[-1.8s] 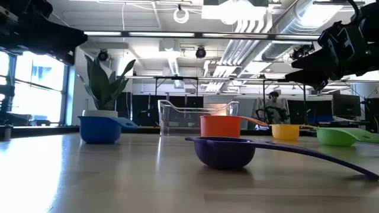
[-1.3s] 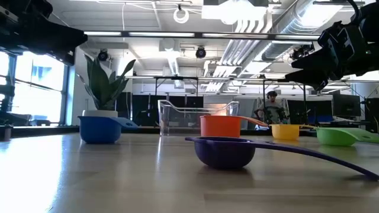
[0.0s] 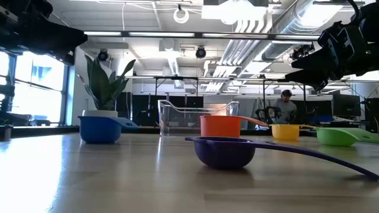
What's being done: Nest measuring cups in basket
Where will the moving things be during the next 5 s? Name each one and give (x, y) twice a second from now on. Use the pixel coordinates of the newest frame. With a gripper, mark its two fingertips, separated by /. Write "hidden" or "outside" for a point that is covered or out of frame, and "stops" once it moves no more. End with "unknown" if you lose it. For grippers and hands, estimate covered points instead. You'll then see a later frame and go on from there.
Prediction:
robot's left gripper: (86, 37)/(83, 34) (86, 37)/(83, 34) (87, 37)/(84, 35) (91, 41)/(90, 37) stops
robot's right gripper: (291, 67)/(285, 78) (291, 67)/(285, 78) (291, 67)/(285, 78) (291, 67)/(285, 78) (290, 56)/(284, 70) (290, 35)/(283, 56) outside/(291, 14) (269, 13)/(275, 29) (230, 35)/(243, 51) (223, 78)/(239, 89) (224, 112)/(242, 116)

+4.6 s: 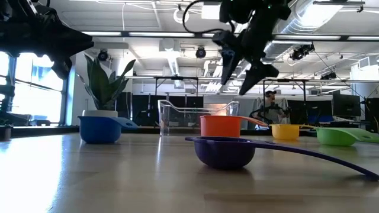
orange measuring cup: (224, 127) (224, 127) (220, 120) (215, 114) (211, 108) (219, 120) (223, 125) (223, 125) (224, 130) stops
robot's left gripper: (93, 42)/(92, 39) (93, 42)/(92, 38) (93, 42)/(92, 39) (93, 42)/(92, 39) (93, 42)/(92, 39) (93, 42)/(92, 39) (93, 42)/(92, 39) (93, 42)/(92, 39) (93, 43)/(92, 39) (95, 46)/(92, 37) (90, 21)/(87, 12)
robot's right gripper: (223, 86)/(240, 96) (224, 115)/(242, 119) (228, 124)/(239, 125) (233, 124)/(234, 125) (216, 105)/(216, 105) (227, 110)/(227, 110) (230, 127)/(230, 127) (230, 128)/(233, 129) (228, 125)/(236, 127) (228, 106)/(236, 109) (218, 73)/(225, 78)

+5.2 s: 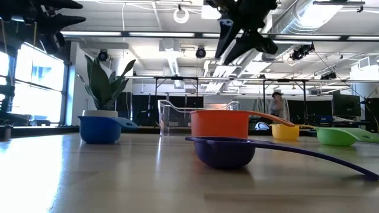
red measuring cup: hidden hidden hidden hidden hidden hidden hidden (81, 67) (135, 59) (157, 59) (153, 64)
robot's left gripper: (85, 18)/(83, 8) (57, 22)/(55, 9) outside outside outside outside outside (92, 52)/(94, 49) (131, 53)/(133, 52) (137, 58)/(138, 57) (132, 63)/(133, 62)
robot's right gripper: (217, 58)/(224, 64) (220, 44)/(225, 50) (223, 47)/(228, 53) (223, 48)/(228, 53) (224, 47)/(228, 53) (224, 47)/(228, 53) (224, 46)/(228, 52) (219, 41)/(223, 48) (189, 0)/(193, 14) outside (172, 17)/(179, 27)

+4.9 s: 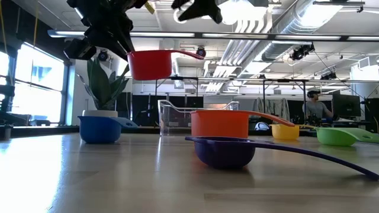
red measuring cup: (153, 64) (152, 66) (161, 59) (167, 56) (172, 57) (186, 57) (216, 50) (246, 43) (254, 48) (227, 65) (226, 78)
robot's left gripper: (133, 62)/(135, 60) (132, 63)/(134, 62) (140, 59)/(141, 57) (146, 55)/(147, 53) (151, 49)/(154, 45) (151, 50)/(155, 45) (157, 48)/(160, 43) (158, 47)/(161, 42) (160, 51)/(162, 46) stops
robot's right gripper: (173, 9)/(179, 20) (167, 43)/(174, 51) (166, 45)/(173, 54) (170, 50)/(176, 56) (176, 56)/(176, 56) (187, 63)/(187, 63) (207, 59)/(207, 59) (250, 46)/(250, 46) (258, 55)/(258, 55) (233, 76)/(233, 76) (234, 88)/(234, 88)

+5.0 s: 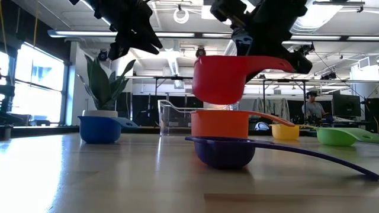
red measuring cup: (226, 78) (229, 98) (229, 114) (228, 124) stops
robot's left gripper: (159, 53)/(162, 48) (159, 53)/(161, 49) (159, 53)/(161, 49) (159, 52)/(161, 48) (156, 54)/(158, 50) (156, 54)/(158, 50) (156, 54)/(158, 50) (156, 55)/(158, 51) (104, 79)/(104, 76) (96, 87)/(94, 85) (104, 89)/(101, 87)
robot's right gripper: (234, 88)/(234, 88) (237, 103)/(237, 103) (237, 103)/(237, 103) (232, 100)/(240, 104) (211, 47)/(220, 56) (222, 86)/(234, 95) (234, 107)/(245, 113) (225, 92)/(236, 99) (220, 36)/(228, 40) outside/(227, 3) outside

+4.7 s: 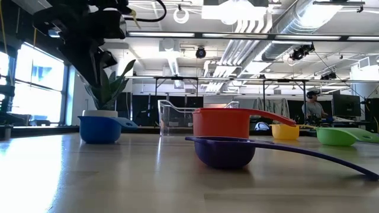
blue measuring cup: (103, 129) (103, 129) (103, 129) (103, 129) (103, 129) (103, 129) (103, 129) (103, 129) (103, 129) (103, 129) (119, 115)
robot's left gripper: (100, 87)/(96, 86) (107, 89)/(104, 88) (109, 107)/(107, 106) (109, 109)/(107, 109) (120, 106)/(119, 105) (125, 104)/(124, 103) (121, 106)/(119, 105) (115, 108)/(113, 107) (114, 111)/(111, 111) (110, 117)/(108, 116) (110, 122)/(108, 122)
robot's right gripper: outside (220, 0)/(225, 4) (220, 12)/(224, 15) (221, 18)/(225, 20) (222, 22)/(226, 24) stops

